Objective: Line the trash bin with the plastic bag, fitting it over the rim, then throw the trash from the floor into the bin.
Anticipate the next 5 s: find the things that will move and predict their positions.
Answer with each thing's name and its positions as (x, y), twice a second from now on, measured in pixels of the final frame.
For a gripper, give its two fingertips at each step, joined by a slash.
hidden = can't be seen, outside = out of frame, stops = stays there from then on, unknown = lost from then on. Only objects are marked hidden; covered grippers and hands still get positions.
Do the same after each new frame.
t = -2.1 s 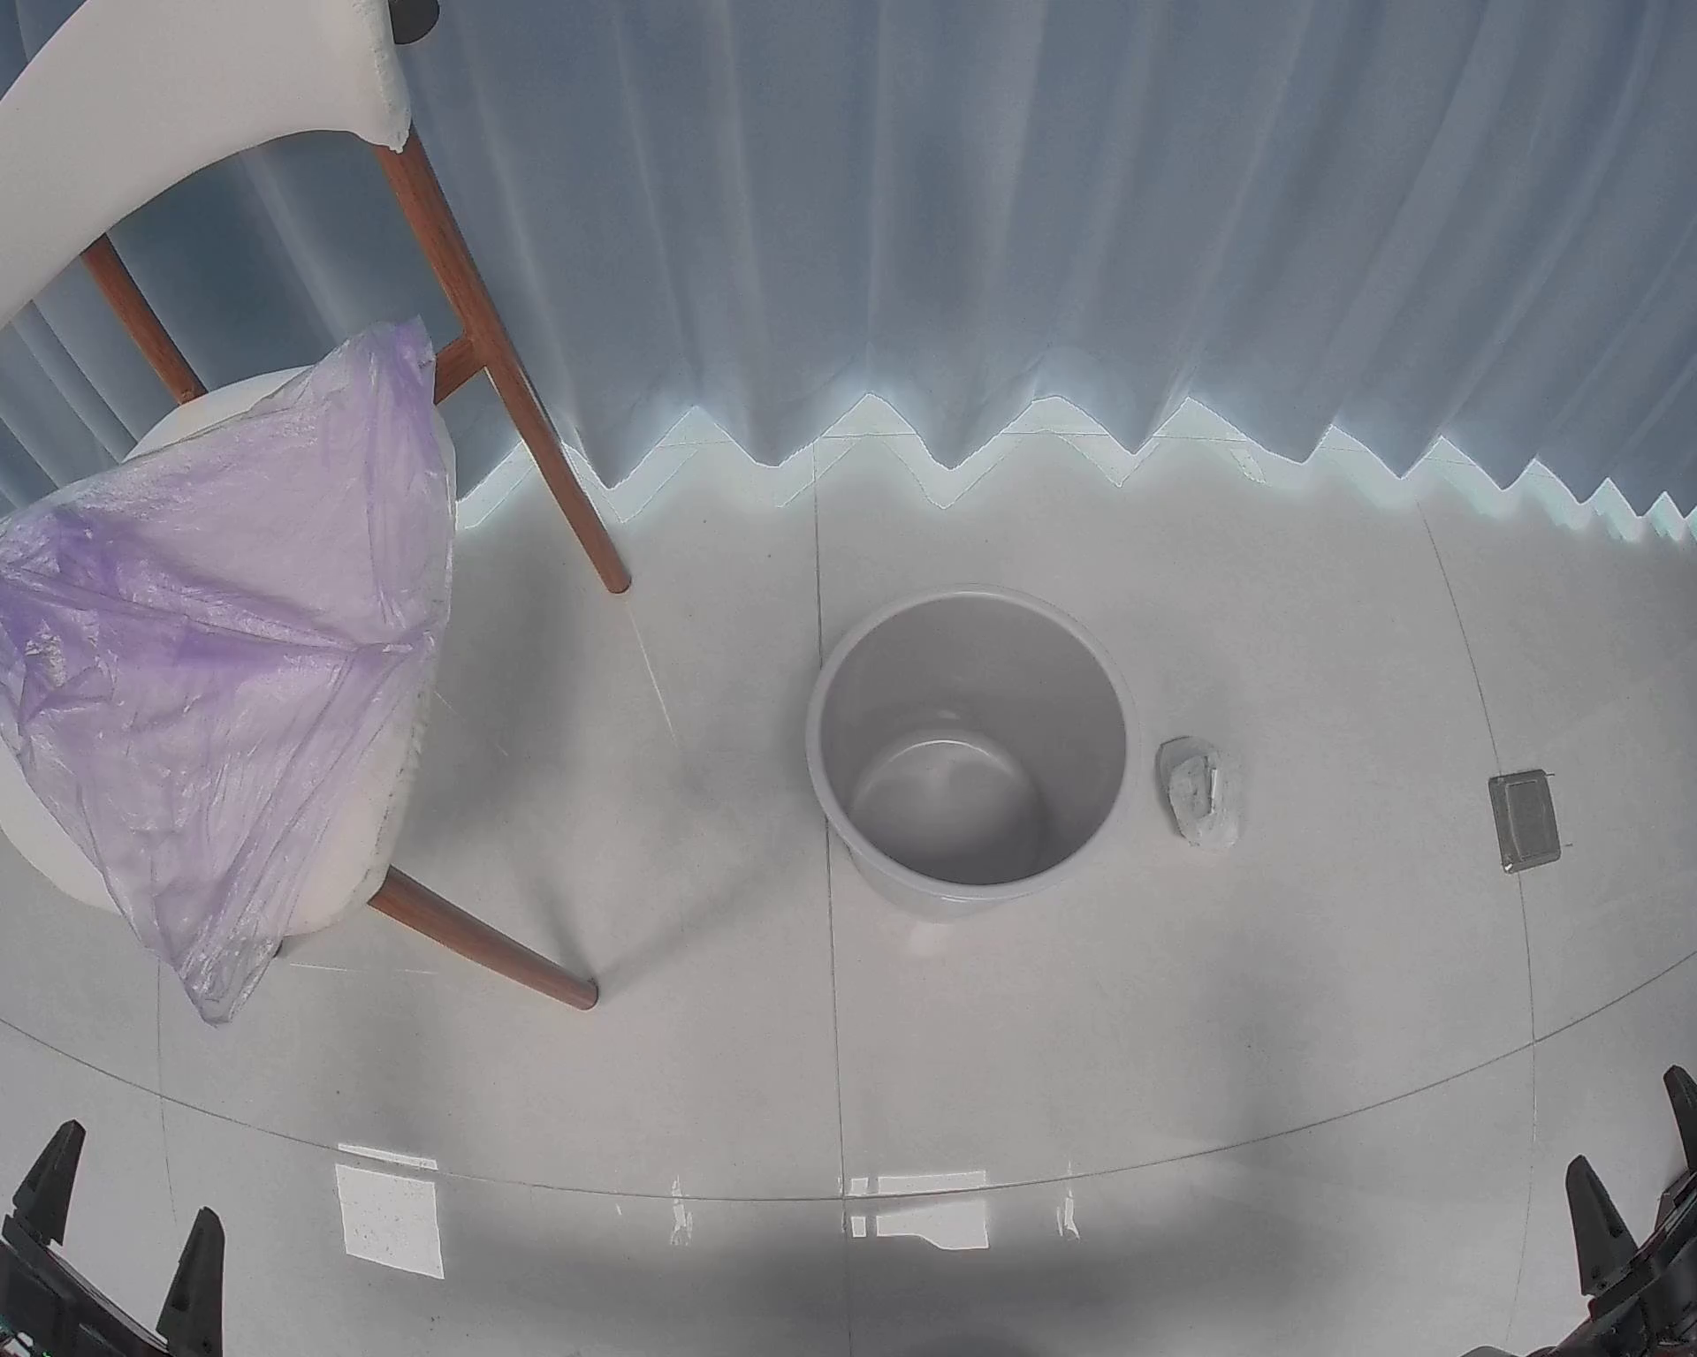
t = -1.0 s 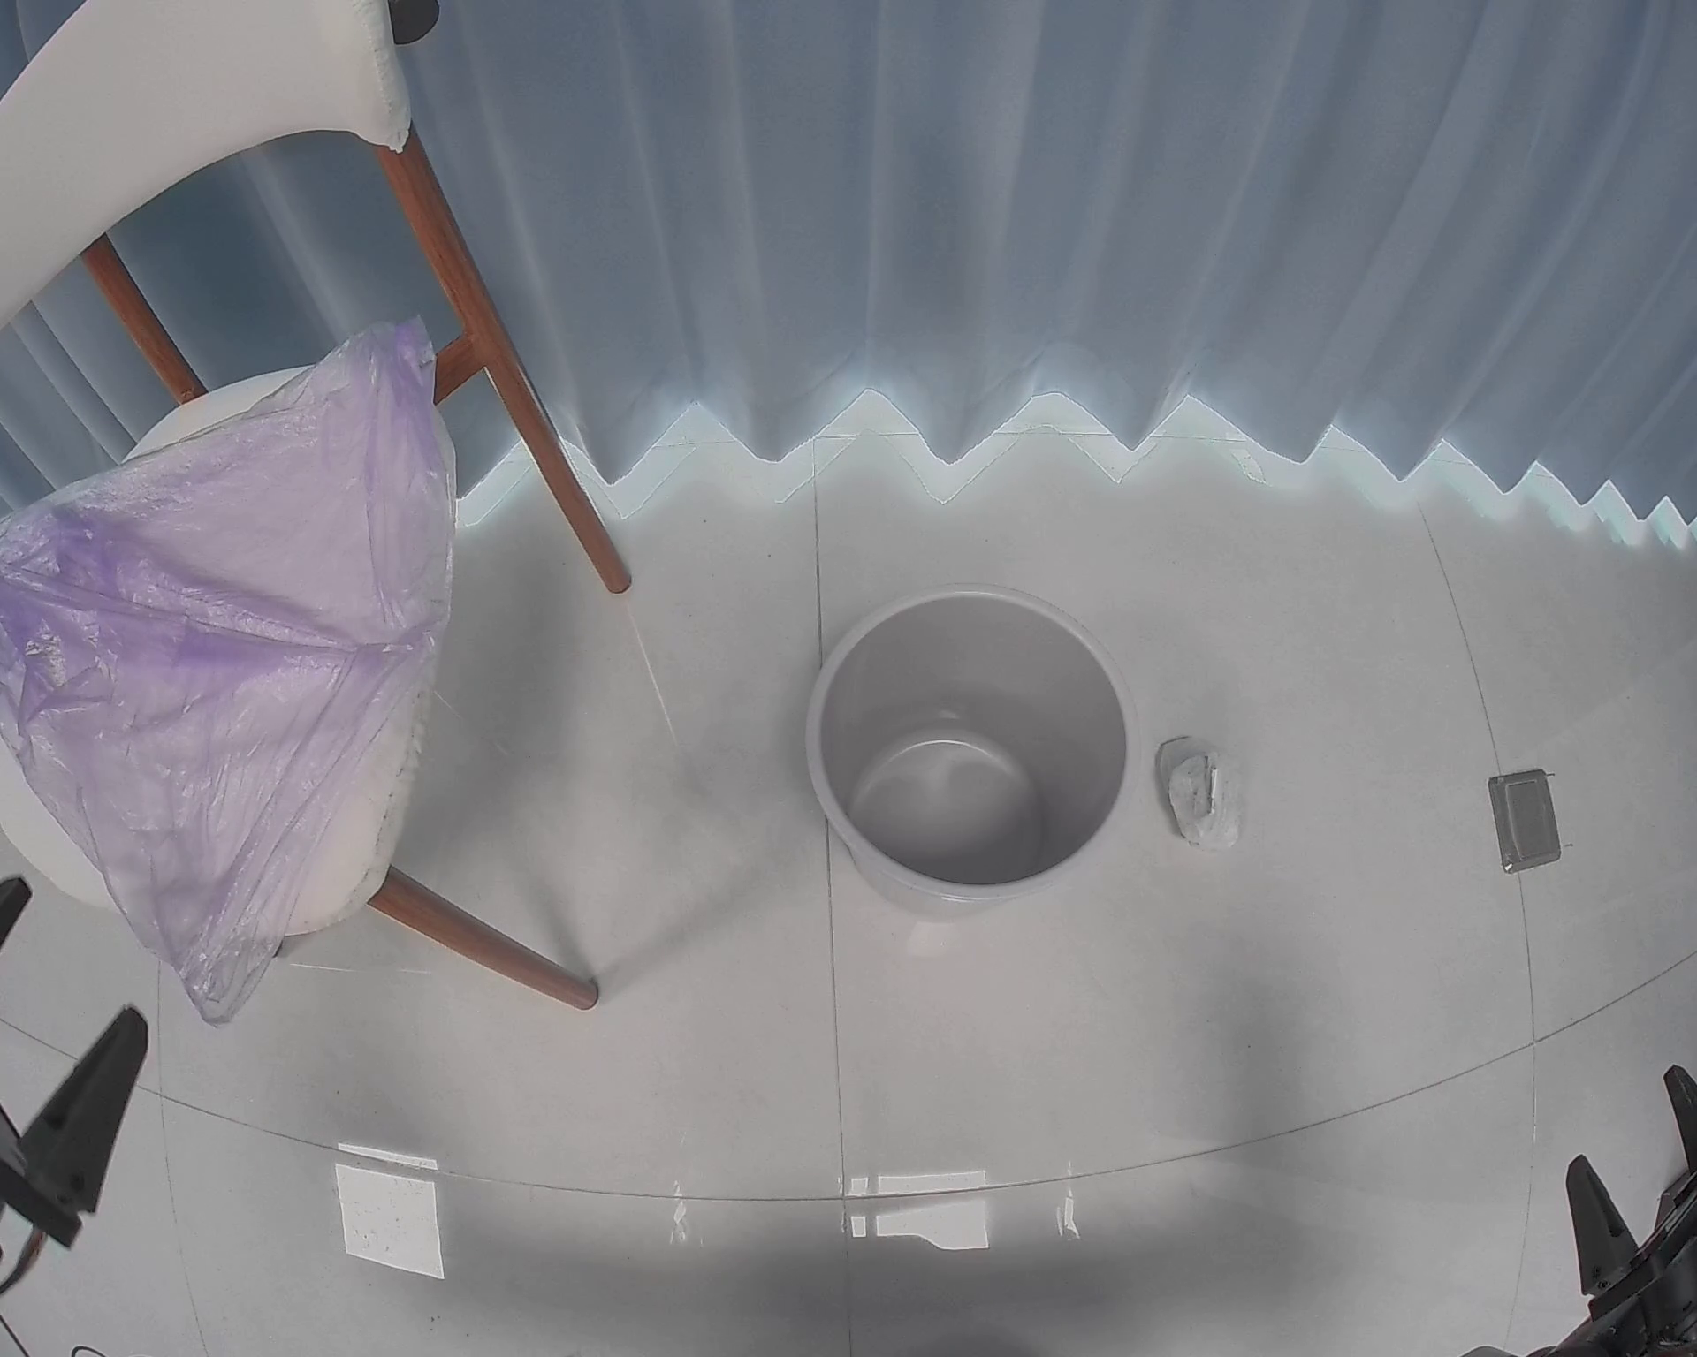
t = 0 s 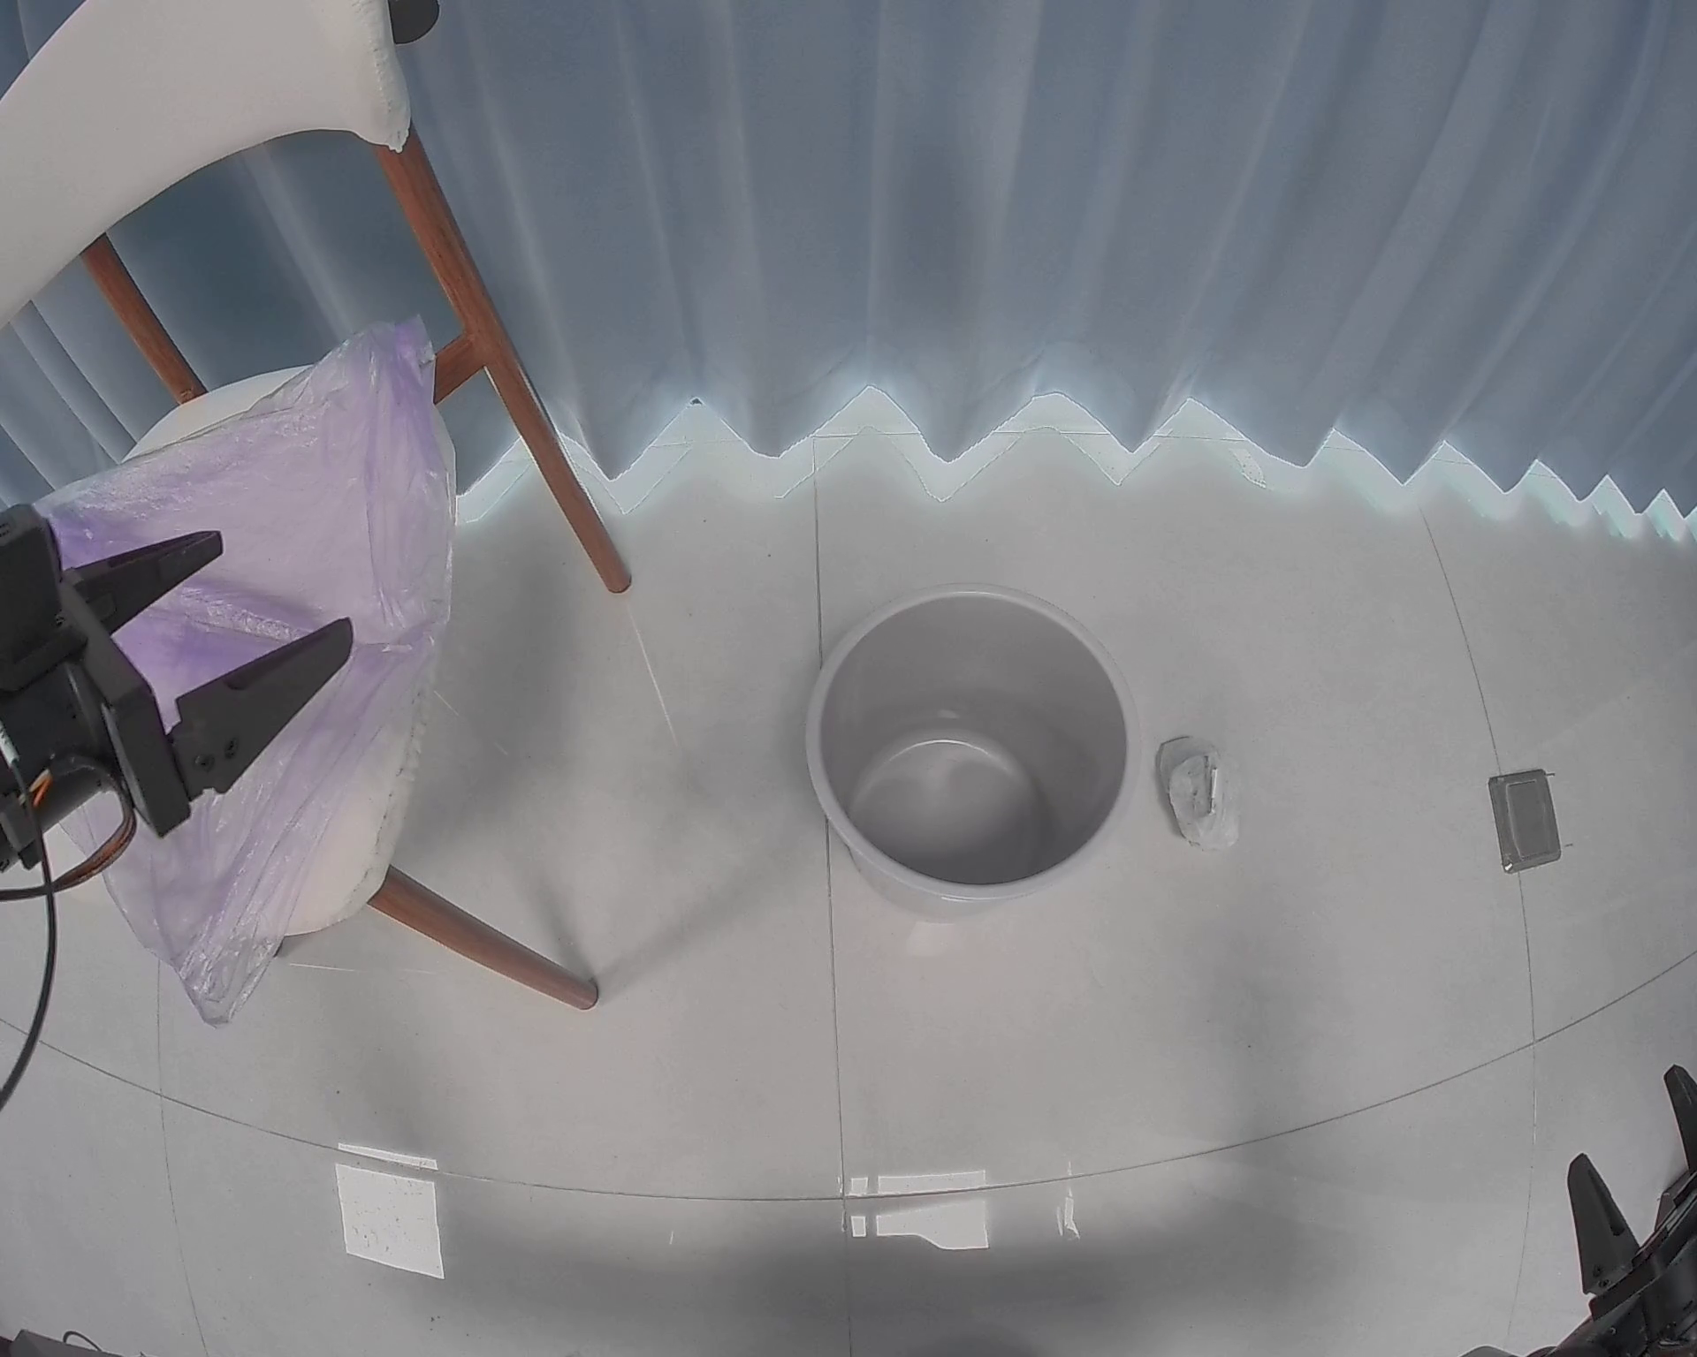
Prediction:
purple plastic bag: (233, 644) (233, 644) (233, 644) (233, 644) (231, 641) (228, 631) (255, 631) (281, 631) (337, 631) (450, 586) (653, 588)
robot's left gripper: (224, 543)/(347, 632) (307, 483)/(456, 574) (344, 474)/(492, 601) (317, 542)/(435, 690) (339, 562)/(435, 669) (362, 608)/(369, 614) (285, 664)/(293, 667) (296, 592)/(302, 593) (386, 581)/(388, 585) (478, 542)/(470, 547) (887, 501)/(886, 504)

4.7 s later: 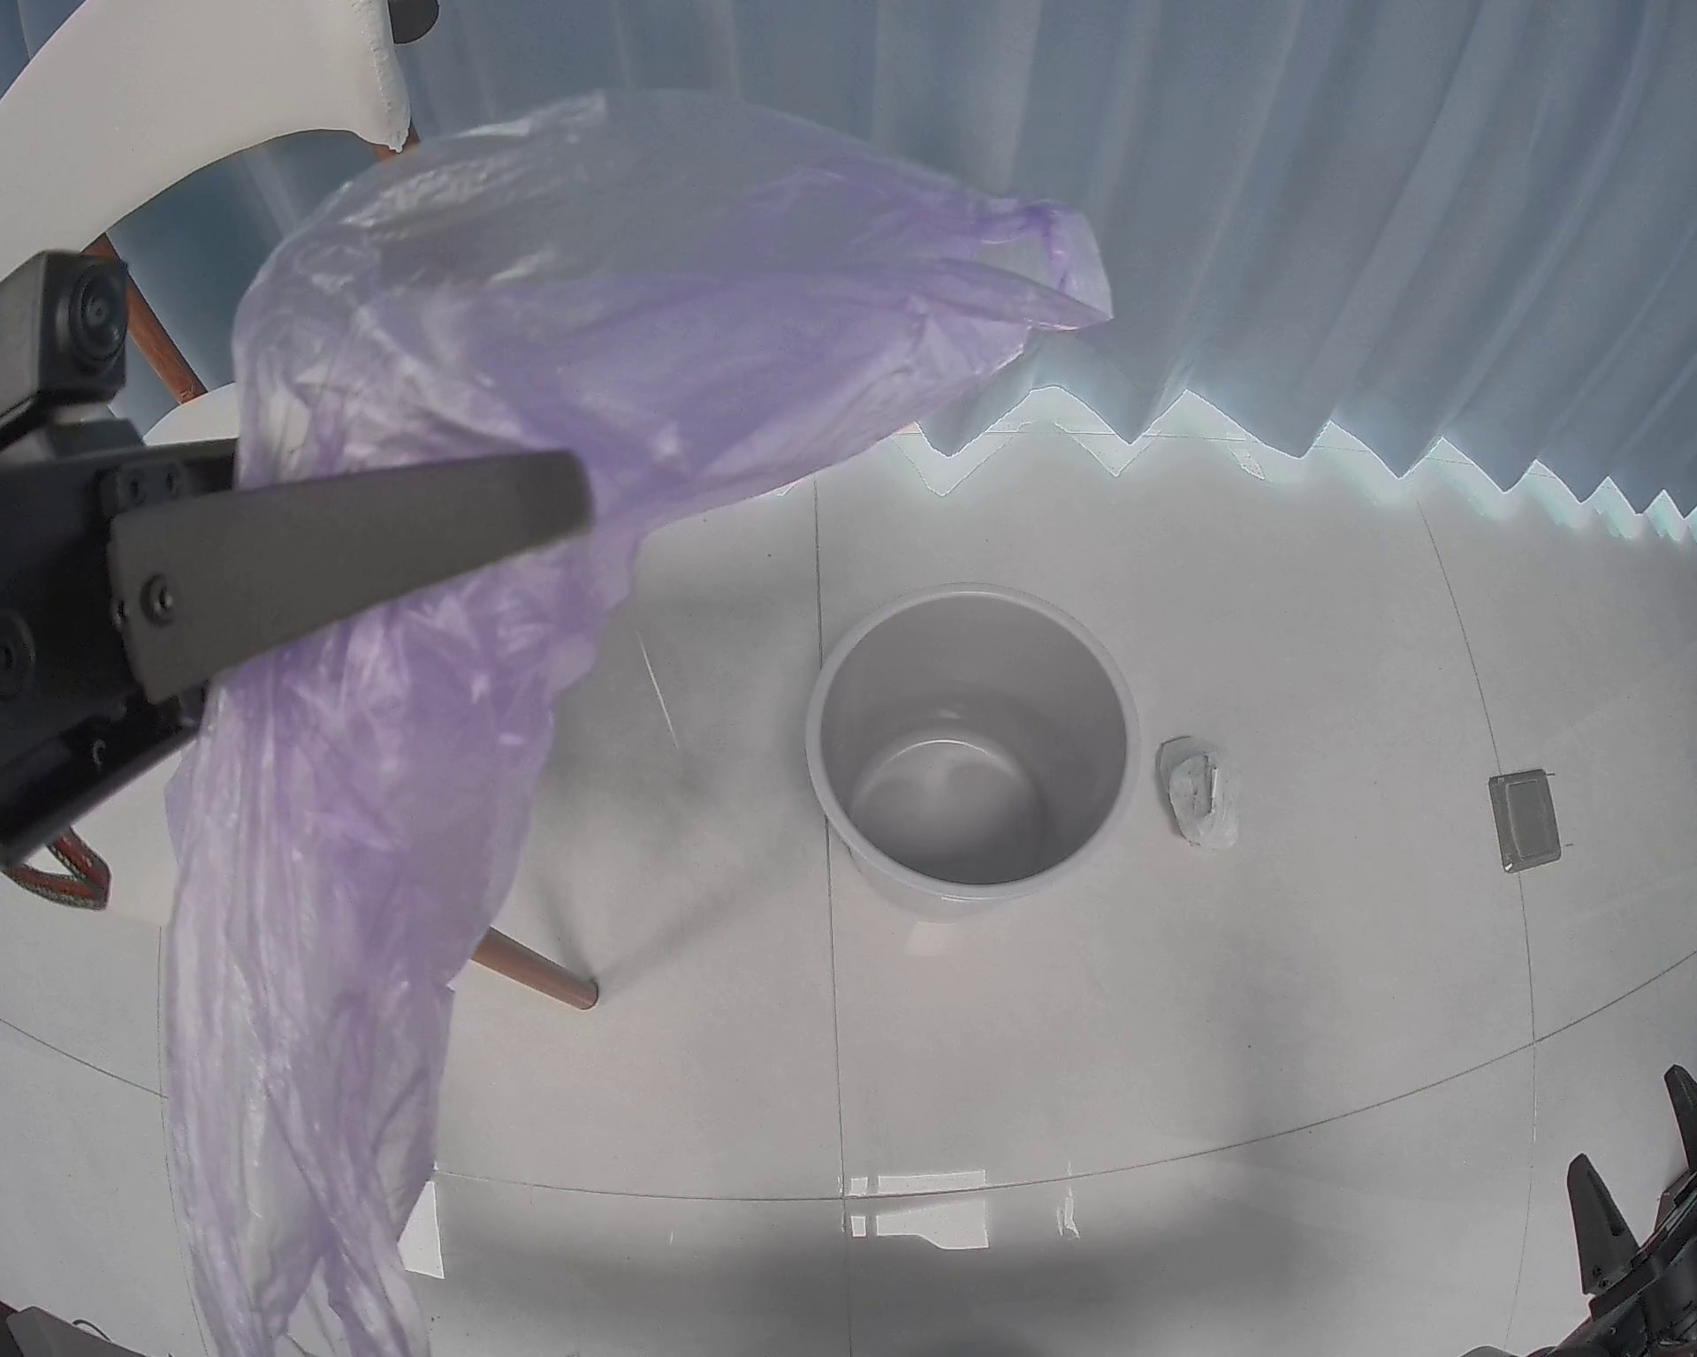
purple plastic bag: (499, 557) (756, 610) (822, 676) (809, 659) (748, 641) (809, 702) (827, 702) (904, 757) (956, 806) (988, 819) (1017, 827)
robot's left gripper: (588, 486)/(580, 488) (1047, 463)/(1053, 464) (1073, 360)/(1078, 359) (931, 316)/(934, 315) (887, 269)/(890, 266) (1034, 481)/(1039, 482) (1044, 490)/(1051, 494) (1144, 509)/(1152, 513) (1145, 615)/(1152, 619) (1157, 651)/(1163, 655) (1169, 689)/(1175, 692)

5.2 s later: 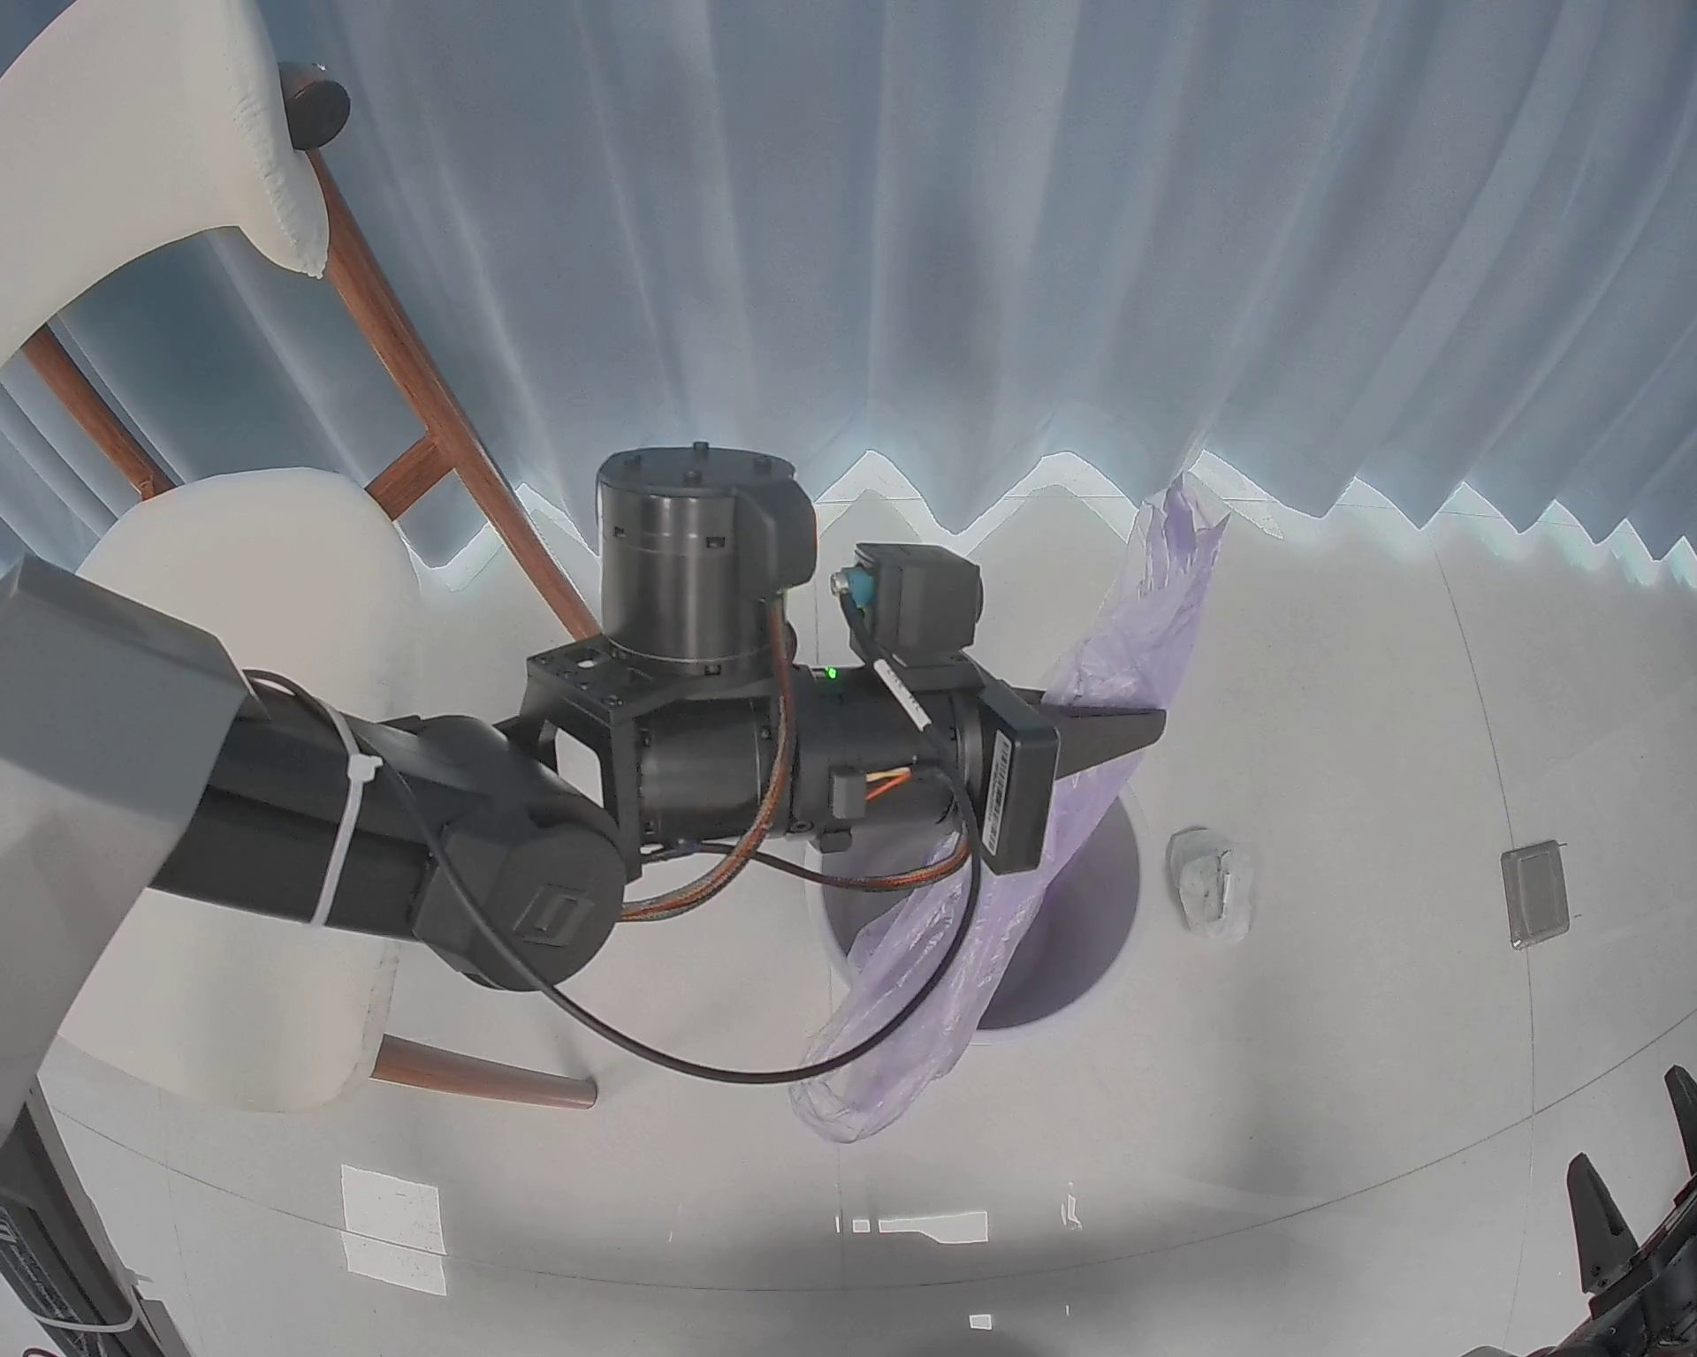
purple plastic bag: (1021, 838) (1015, 864) (1002, 864) (1012, 872) (1021, 877) (1026, 883) (1028, 885) (1031, 887) (1050, 894) stops
robot's left gripper: (1146, 722)/(1152, 726) (1104, 902)/(1111, 907) (1034, 883)/(1042, 888) (1071, 897)/(1081, 902) (1070, 916)/(1079, 920) (1070, 925)/(1079, 929) (1059, 927)/(1069, 932) (1054, 936)/(1063, 941) (1047, 935)/(1057, 940) (940, 872)/(1132, 976) (767, 932)/(952, 1049)
robot's right gripper: (1574, 1168)/(1663, 1084) (1577, 1164)/(1664, 1083) (1638, 1100)/outside (1521, 1003)/(1564, 998) (1353, 896)/(1426, 913) (1227, 799)/(1327, 824) (1163, 746)/(1271, 776) (1126, 757)/(1237, 785) (1182, 766)/(1189, 768) (1208, 720)/(1214, 721) (1212, 761)/(1217, 761)

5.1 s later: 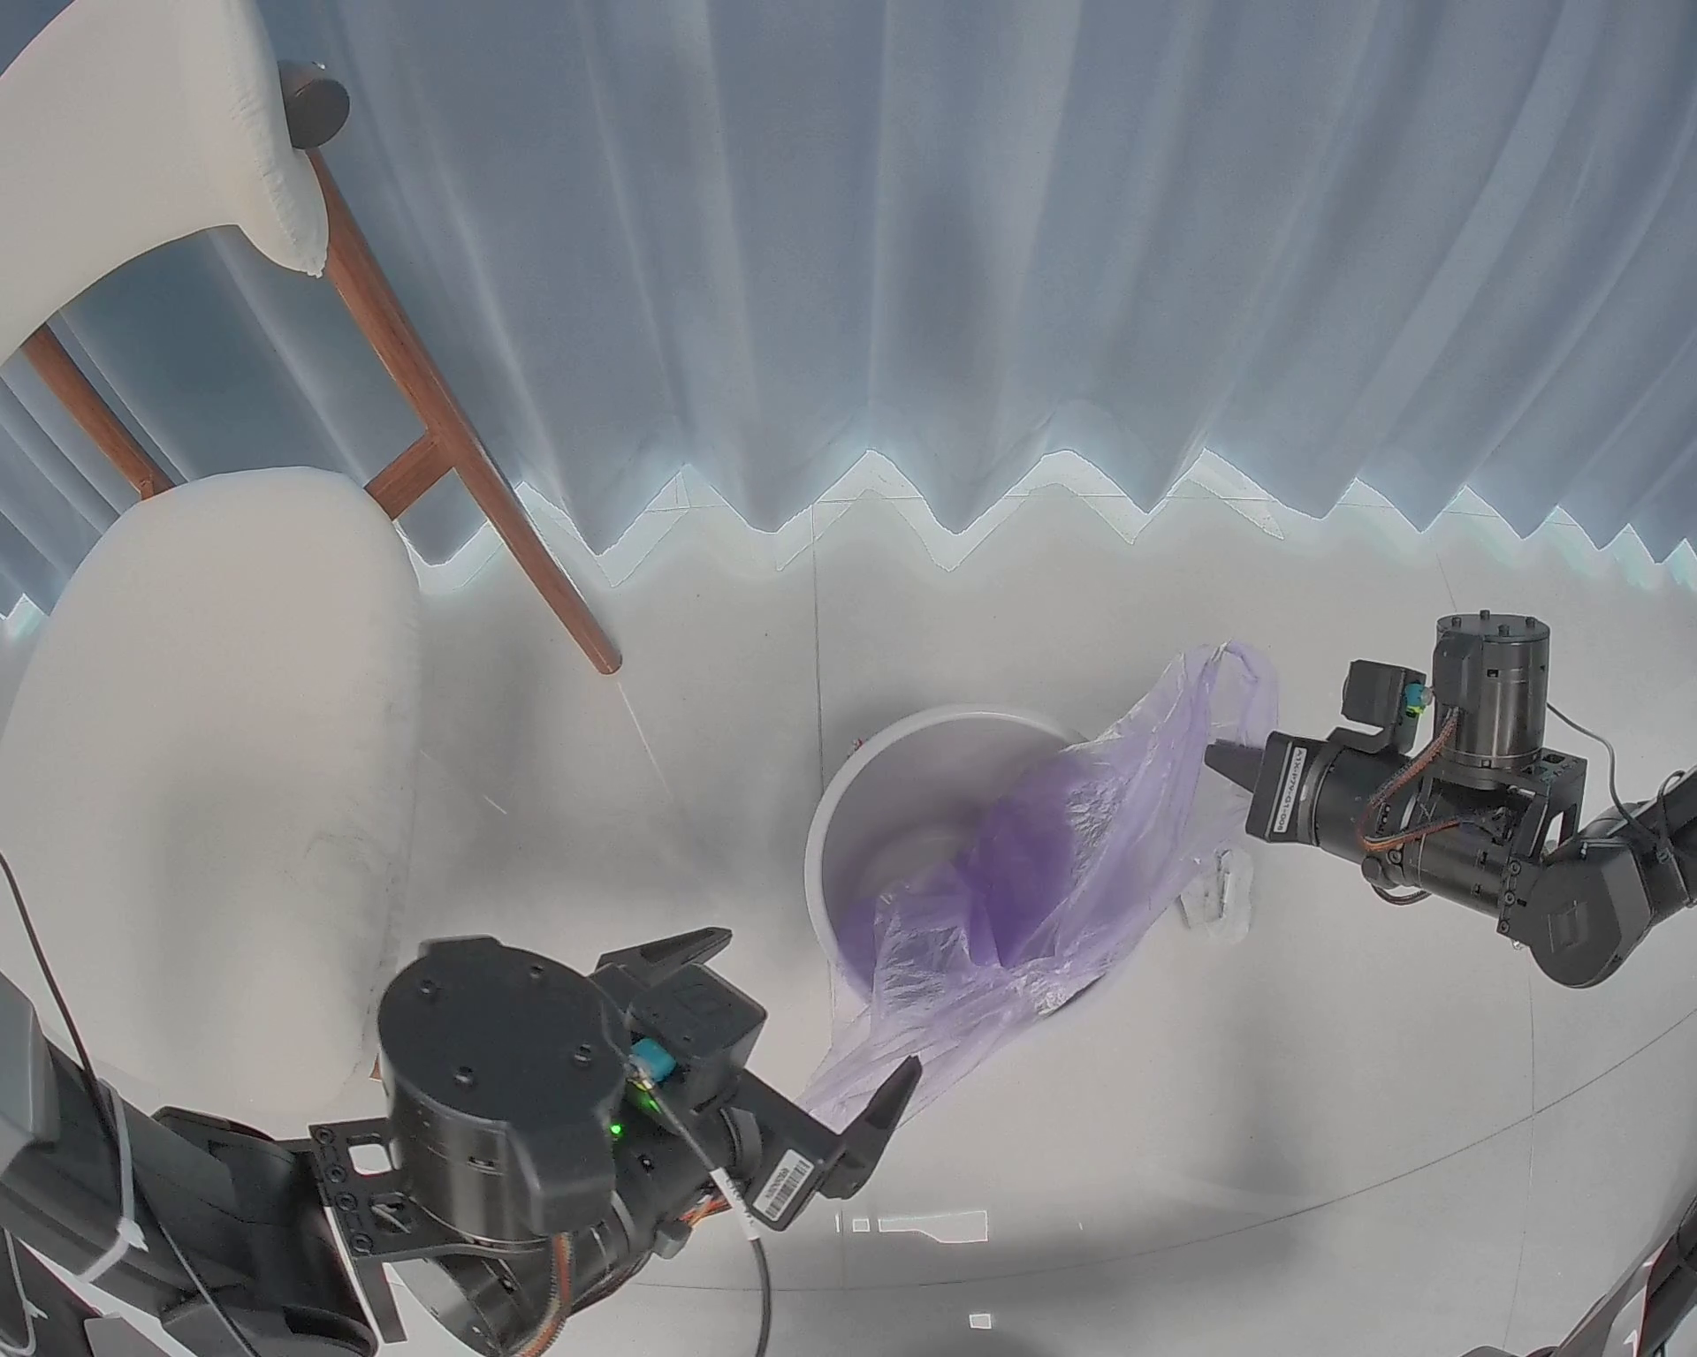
purple plastic bag: (1047, 888) (1042, 893) (1042, 892) (1041, 888) (1046, 881) (1052, 870) (1046, 868) (1045, 873) (1048, 870) (1042, 865) (996, 783)
robot's left gripper: (730, 947)/(907, 1069) (731, 973)/(887, 1096) (707, 987)/(846, 1102) (741, 972)/(869, 1079) (859, 934)/(866, 939) (877, 897)/(883, 901) (822, 783)/(829, 786) (849, 808)/(857, 808) (906, 705)/(913, 703) (860, 800)/(867, 798) (775, 736)/(781, 734)
robot's right gripper: (1209, 764)/(1215, 765) (1201, 779)/(1207, 780) (1204, 760)/(1210, 760) (1205, 744)/(1211, 745) (1204, 745)/(1210, 746) (1203, 738)/(1208, 738) (1225, 767)/(1229, 766) (1219, 796)/(1224, 795) (1233, 794)/(1238, 794) (1234, 752)/(1239, 752) (1207, 697)/(1212, 698)

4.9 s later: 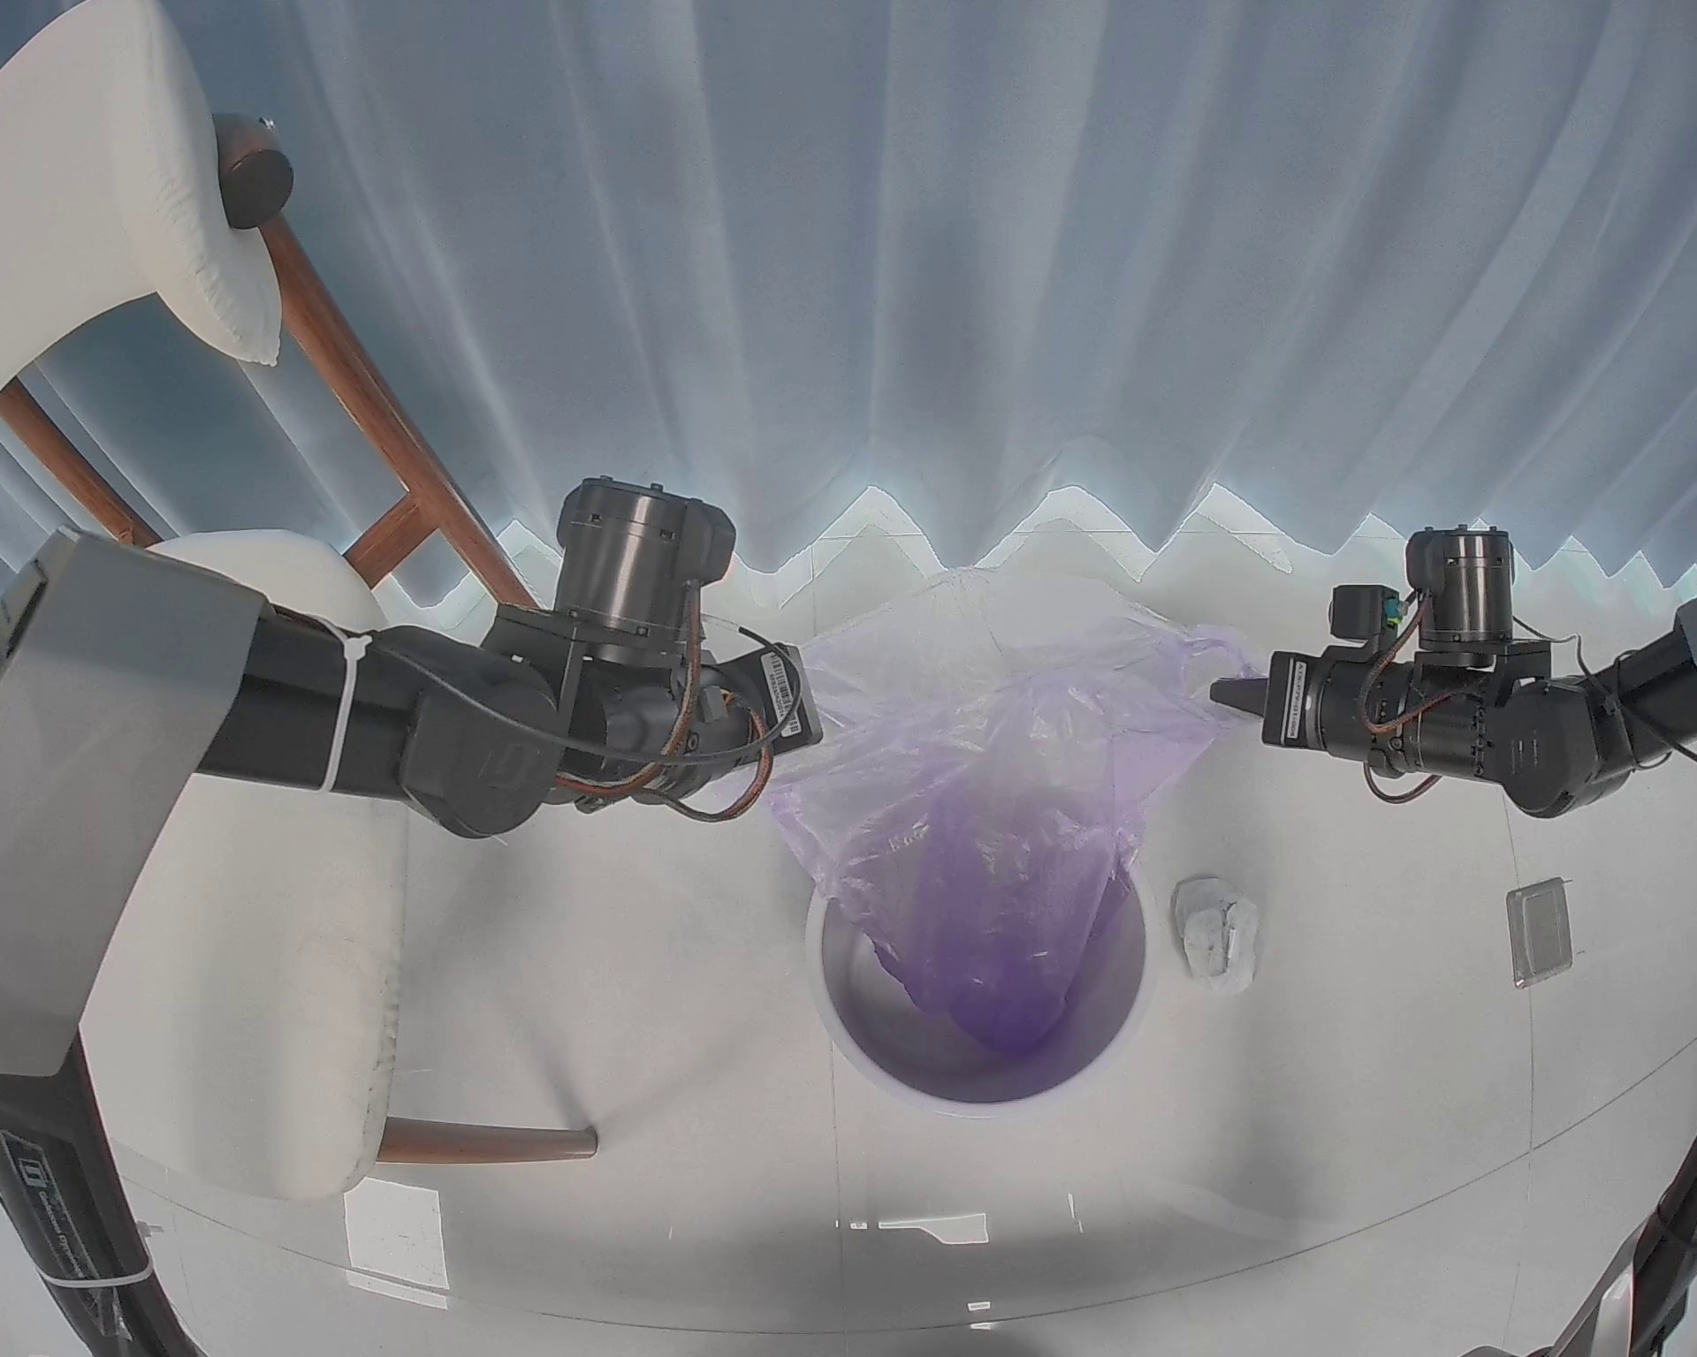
purple plastic bag: (997, 782) (993, 786) (990, 808) (986, 837) (983, 867) (976, 901) stops
robot's left gripper: (781, 727)/(788, 724) (761, 779)/(767, 777) (752, 816)/(759, 815) (740, 857)/(746, 856) (744, 897)/(750, 896) (709, 990)/(715, 989) (717, 960)/(724, 959) (659, 969)/(794, 952) (660, 989)/(797, 972) (692, 1018)/(825, 932) (741, 1033)/(850, 916)
robot's right gripper: (1214, 700)/(1219, 701) (1197, 719)/(1202, 719) (1198, 752)/(1203, 752) (1193, 796)/(1198, 796) (1196, 833)/(1201, 834) (1211, 878)/(1216, 878) (1219, 880)/(1224, 880) (1212, 876)/(1286, 903) (1190, 829)/(1254, 912) (1146, 787)/(1213, 898) (1104, 778)/(1165, 894)

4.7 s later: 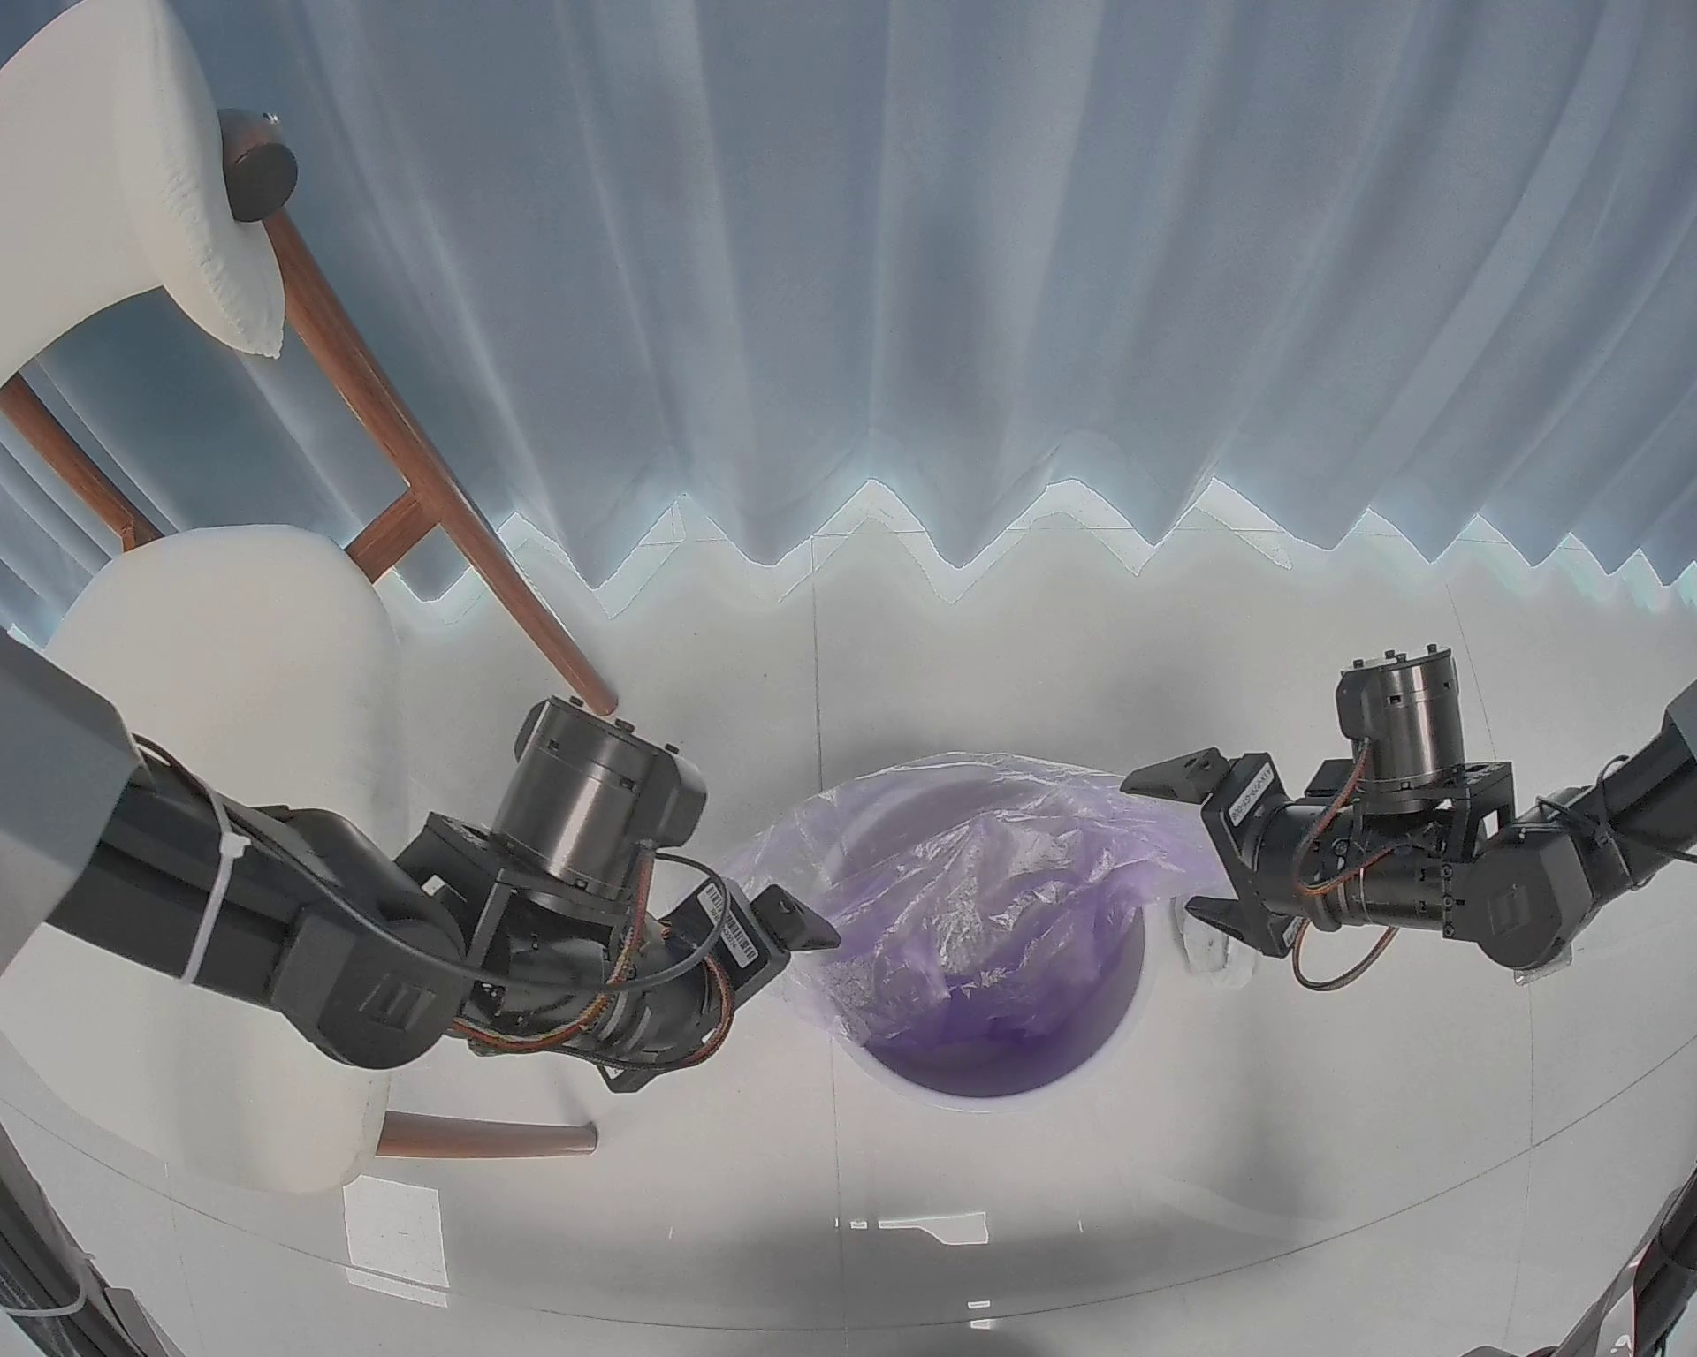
purple plastic bag: (971, 896) (977, 899) (984, 902) (999, 907) (1019, 936) (1020, 962) (1013, 965) stops
robot's left gripper: (709, 1049)/(831, 945) (754, 1027)/(859, 907) (763, 1005)/(866, 885) (819, 1004)/(921, 886) (875, 1049)/(882, 1044) (817, 1156)/(824, 1154) (788, 1185)/(796, 1183) (767, 1149)/(774, 1148) (746, 1143)/(811, 1132) (680, 1127)/(834, 1094) (688, 982)/(830, 932)
robot's right gripper: (1127, 796)/(1189, 914) (1109, 806)/(1141, 869) (1137, 895)/(1141, 901) (1156, 952)/(1160, 957) (1180, 1006)/(1186, 1009) (1199, 1083)/(1205, 1084) (1171, 1108)/(1177, 1108) (1153, 1096)/(1159, 1096) (1112, 1093)/(1203, 1091) (1150, 1116)/(1247, 1108) (1266, 996)/(1339, 1005)

